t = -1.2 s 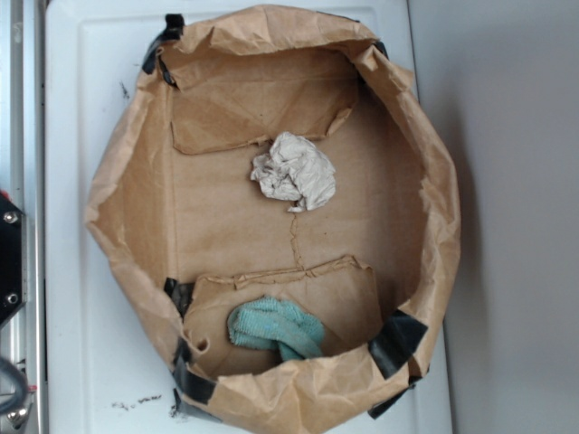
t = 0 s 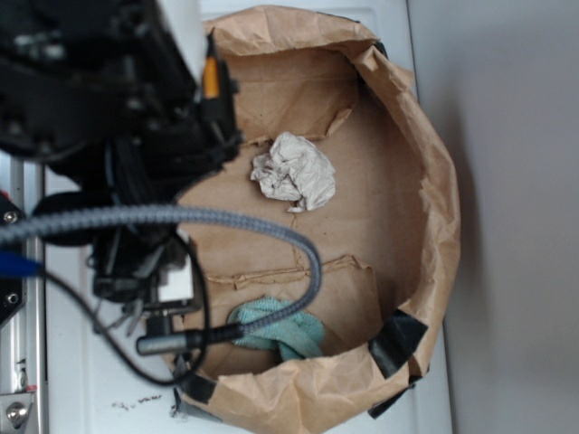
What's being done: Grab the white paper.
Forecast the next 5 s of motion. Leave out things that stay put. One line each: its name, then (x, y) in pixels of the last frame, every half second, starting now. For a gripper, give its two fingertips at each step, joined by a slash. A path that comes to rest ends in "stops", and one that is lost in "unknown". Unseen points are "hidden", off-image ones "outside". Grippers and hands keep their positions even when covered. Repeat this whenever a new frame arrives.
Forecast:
crumpled white paper: (294, 172) (294, 172) (294, 172) (294, 174) (289, 181) (292, 187) (298, 188) (298, 188) (298, 188) (293, 191) (285, 197)
black robot gripper: (185, 267)/(183, 185) (252, 238)/(249, 160) (295, 220)/(294, 146) (300, 217)/(300, 148) (295, 212)/(294, 160) (268, 194)/(270, 163) (246, 179)/(250, 145) (249, 189)/(255, 132) (276, 222)/(280, 149) (277, 227)/(281, 162) (269, 227)/(274, 177)

